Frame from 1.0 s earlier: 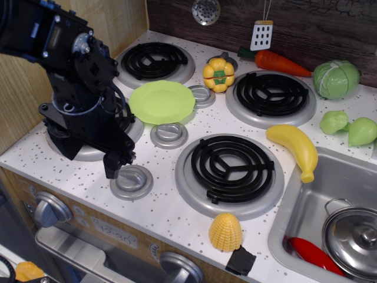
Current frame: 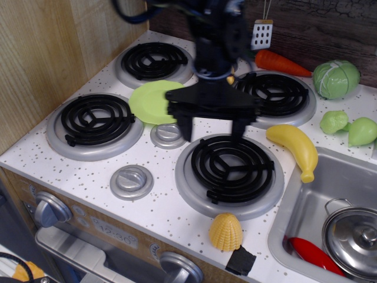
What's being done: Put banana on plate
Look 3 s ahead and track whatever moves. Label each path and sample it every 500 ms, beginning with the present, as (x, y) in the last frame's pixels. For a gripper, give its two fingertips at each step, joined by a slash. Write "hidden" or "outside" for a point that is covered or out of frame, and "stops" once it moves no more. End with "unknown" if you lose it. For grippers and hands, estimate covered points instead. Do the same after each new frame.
yellow toy banana: (297, 148) (296, 149) (294, 150) (299, 150) (270, 129) (213, 111) (155, 92)
black robot gripper: (187, 141)/(236, 142) (231, 140)/(276, 143) (270, 141)/(312, 143) (282, 154)/(316, 155) (255, 134)/(286, 139) (200, 112)/(228, 121) (145, 90)/(171, 104)

